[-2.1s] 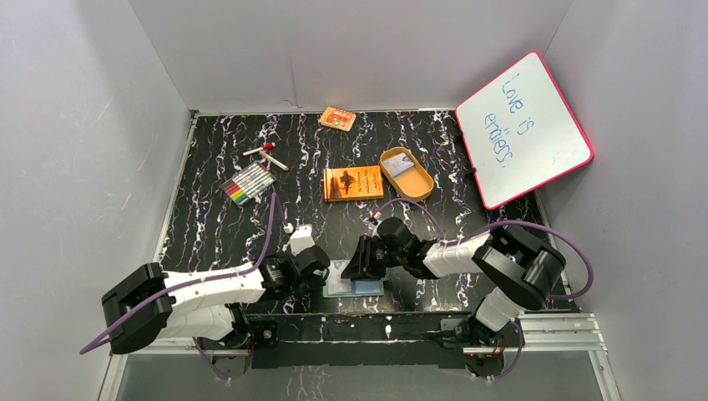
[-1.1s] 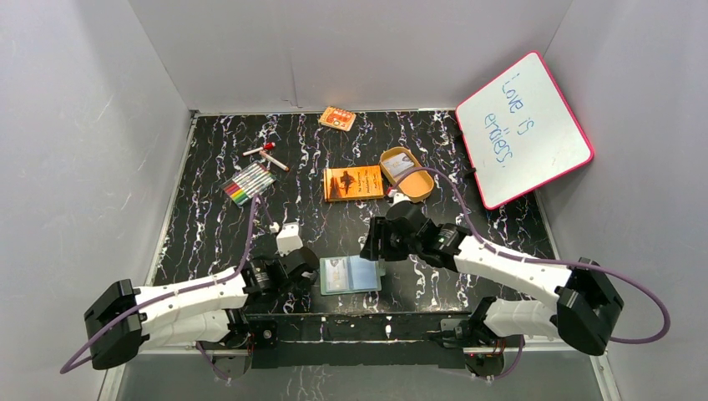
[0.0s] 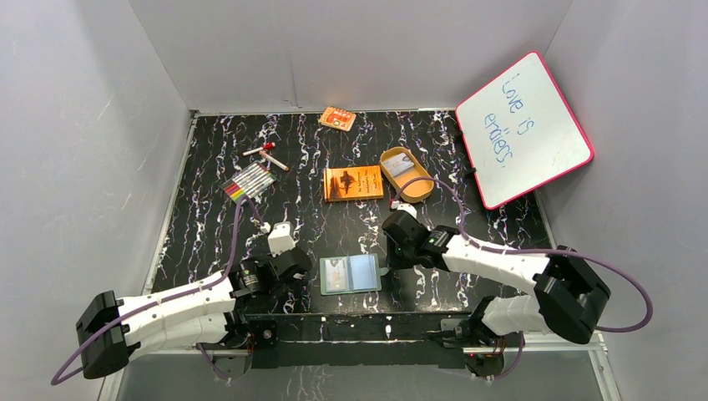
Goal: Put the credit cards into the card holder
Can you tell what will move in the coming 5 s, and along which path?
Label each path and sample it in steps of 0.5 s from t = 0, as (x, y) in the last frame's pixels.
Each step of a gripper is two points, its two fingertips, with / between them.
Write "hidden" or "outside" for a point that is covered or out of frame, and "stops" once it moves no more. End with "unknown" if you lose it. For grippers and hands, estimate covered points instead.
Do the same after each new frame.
green card holder: (351, 275) (342, 274) (325, 275) (322, 281) (321, 284) (320, 284) (320, 285) (327, 283) stops
robot's left gripper: (300, 272)/(306, 271) (307, 274)/(310, 273) (303, 274)/(305, 273) (288, 279)/(291, 278) (292, 280)/(294, 279) (284, 281)/(286, 280) (286, 279)/(288, 278) (303, 277)/(305, 276) (307, 271)/(311, 269) (291, 269)/(313, 260) (295, 279)/(314, 270)
robot's right gripper: (387, 264)/(389, 264) (370, 259)/(370, 259) (347, 252)/(347, 252) (330, 261)/(330, 261) (321, 278)/(323, 278) (320, 281)/(332, 274) (336, 274)/(347, 270) (339, 281)/(351, 277) (347, 277)/(363, 275) (339, 274)/(356, 272) (326, 268)/(342, 266)

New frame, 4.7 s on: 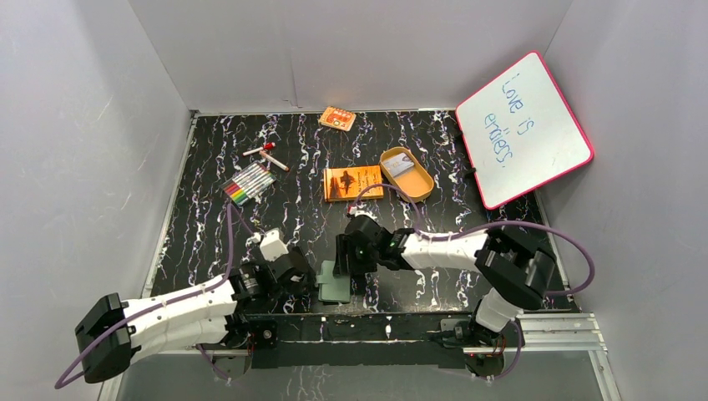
green card holder: (334, 281) (329, 281) (329, 280) (329, 277) (330, 275) (330, 274) (331, 274) (330, 274) (330, 274) (329, 273) (324, 242)
robot's left gripper: (292, 280)/(313, 271) (295, 276)/(314, 267) (306, 280)/(321, 275) (315, 276)/(317, 275) (316, 276)/(318, 275) (316, 275)/(318, 274) (316, 275)/(318, 274) (315, 275)/(317, 274) (315, 276)/(317, 274) (315, 276)/(317, 274) (293, 266)/(315, 253)
robot's right gripper: (335, 272)/(352, 271) (326, 267)/(341, 265) (324, 266)/(340, 263) (335, 270)/(353, 268) (336, 279)/(351, 279) (334, 278)/(344, 280) (334, 280)/(338, 281) (333, 282)/(340, 285) (334, 284)/(339, 287) (334, 285)/(334, 285) (332, 263)/(332, 263)

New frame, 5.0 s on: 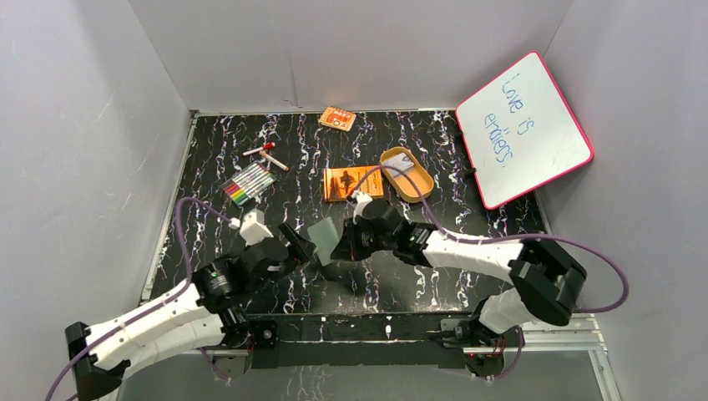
green card holder: (324, 240) hidden hidden hidden (374, 136) (364, 141) (354, 145) (343, 149) (320, 215) (316, 252) (323, 260)
robot's left gripper: (290, 257)/(313, 243) (279, 191)/(305, 174) (323, 162)/(352, 148) (318, 162)/(339, 143) (345, 170)/(368, 153) (361, 160)/(374, 151) (372, 149)/(375, 146) (347, 155)/(351, 154) (292, 229)/(294, 233) (326, 261)/(326, 266) (315, 267)/(314, 274)
robot's right gripper: (334, 254)/(335, 254) (371, 177)/(372, 177) (386, 154)/(386, 153) (391, 143)/(391, 143) (393, 140)/(394, 140) (393, 141)/(393, 141) (391, 143)/(391, 143) (369, 174)/(394, 142) (354, 256)/(367, 217) (329, 282)/(327, 246) (341, 284)/(334, 260)

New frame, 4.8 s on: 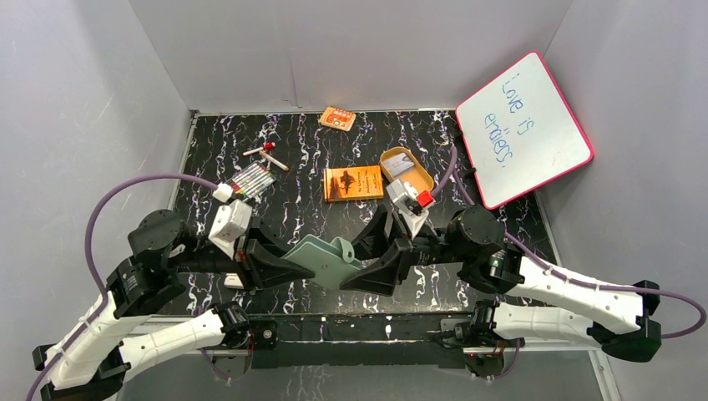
green card holder: (323, 261) (322, 258) (321, 255) (324, 246) (329, 231) (336, 227) (333, 225) (325, 218) (317, 211) stops
robot's left gripper: (317, 266)/(316, 272) (316, 270)/(315, 276) (319, 247)/(316, 288) (327, 235)/(328, 264) (332, 220)/(333, 233) (331, 222)/(331, 235) (339, 229)/(339, 234) (321, 214)/(322, 215) (319, 217)/(323, 217) (318, 212)/(321, 212) (318, 211)/(321, 211)
robot's right gripper: (338, 282)/(332, 258) (334, 282)/(327, 260) (329, 269)/(329, 268) (332, 252)/(332, 250) (336, 240)/(336, 239) (343, 238)/(343, 236) (339, 236)/(339, 235) (350, 233)/(362, 216) (369, 209)/(396, 196) (346, 199)/(361, 192) (343, 196)/(354, 191)

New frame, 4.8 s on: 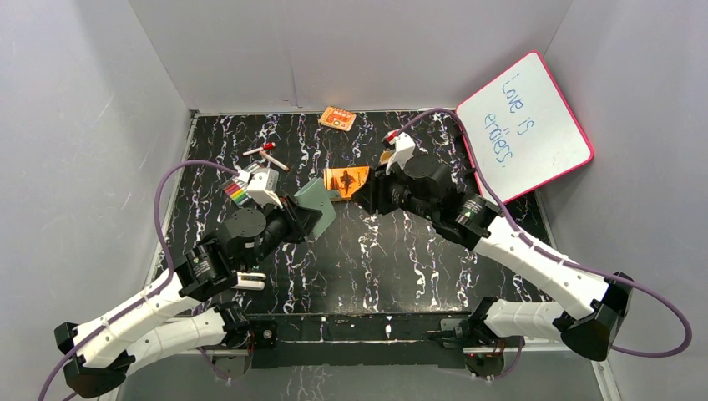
robot's right gripper: (352, 196)/(362, 192) (340, 197)/(349, 193) (338, 196)/(344, 194) (340, 195)/(341, 195) (339, 196)/(341, 195) (340, 196)/(340, 196) (340, 198)/(340, 198) (335, 204)/(335, 204) (333, 207)/(333, 207) stops

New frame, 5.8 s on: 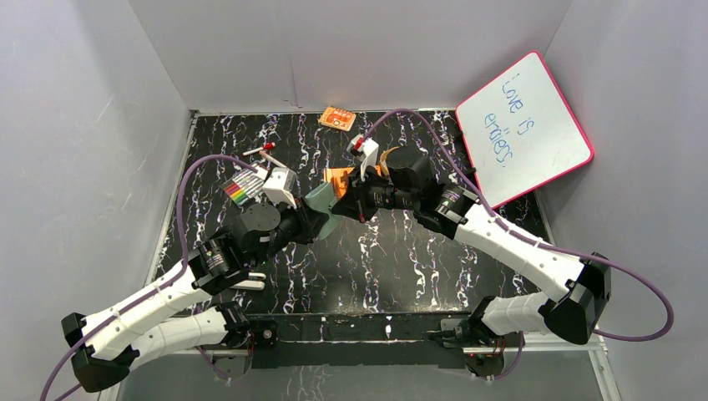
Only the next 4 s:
green card holder: (322, 210) (322, 210) (322, 210) (323, 210) (325, 210) (326, 212) (326, 216) (323, 223) (323, 243)
robot's left gripper: (324, 215)/(328, 215) (325, 215)/(328, 215) (325, 215)/(329, 216) (328, 215)/(332, 216) (330, 216)/(333, 217) (330, 216)/(333, 217) (332, 220)/(335, 221) (327, 226)/(329, 227) (327, 250)/(327, 254)
robot's right gripper: (332, 209)/(332, 209) (330, 209)/(330, 209) (330, 209)/(330, 209) (331, 208)/(331, 208) (331, 209)/(331, 209) (331, 210)/(331, 210) (321, 211)/(327, 206) (334, 226)/(342, 208) (351, 252)/(354, 232)

